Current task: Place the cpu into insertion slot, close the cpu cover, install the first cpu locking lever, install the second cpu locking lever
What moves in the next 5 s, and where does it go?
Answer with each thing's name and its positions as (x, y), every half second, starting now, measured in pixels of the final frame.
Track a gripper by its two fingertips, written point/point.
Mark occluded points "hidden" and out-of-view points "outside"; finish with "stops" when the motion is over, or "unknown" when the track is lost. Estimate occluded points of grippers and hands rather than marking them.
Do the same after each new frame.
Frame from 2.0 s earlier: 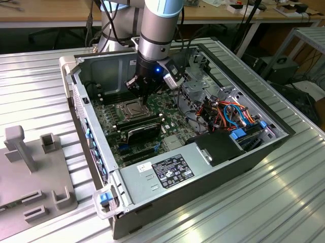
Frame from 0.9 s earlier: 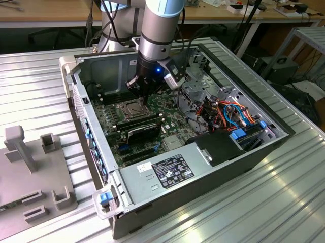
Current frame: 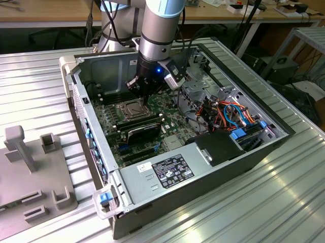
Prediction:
metal cpu locking lever: (150, 110) (150, 110) (150, 110) (150, 110) (150, 110) (150, 110) (147, 110) (143, 113) (141, 115) stops
gripper: (144, 103)/(144, 103) (144, 103)/(144, 103) (148, 104)/(148, 104) (148, 103)/(148, 103) (150, 104)/(150, 104) (152, 108)/(152, 108) (148, 110)/(148, 110) (140, 113)/(140, 113) (136, 116)/(136, 116) stops

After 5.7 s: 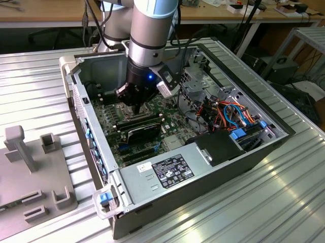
gripper: (136, 111)/(136, 111) (139, 110)/(138, 110) (141, 109)/(141, 109) (145, 108)/(144, 108) (146, 108)/(145, 108) (146, 109)/(146, 109) (144, 111)/(144, 111) (141, 113)/(141, 113) (136, 115)/(136, 115) (132, 118)/(132, 118) (130, 119)/(130, 119)

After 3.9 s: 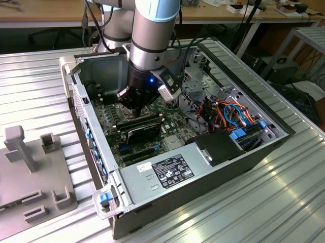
gripper: (137, 114)/(136, 114) (133, 117)/(132, 117) (131, 119)/(130, 119) (130, 119)/(130, 119) (129, 119)/(129, 119) (129, 119)/(129, 119) stops

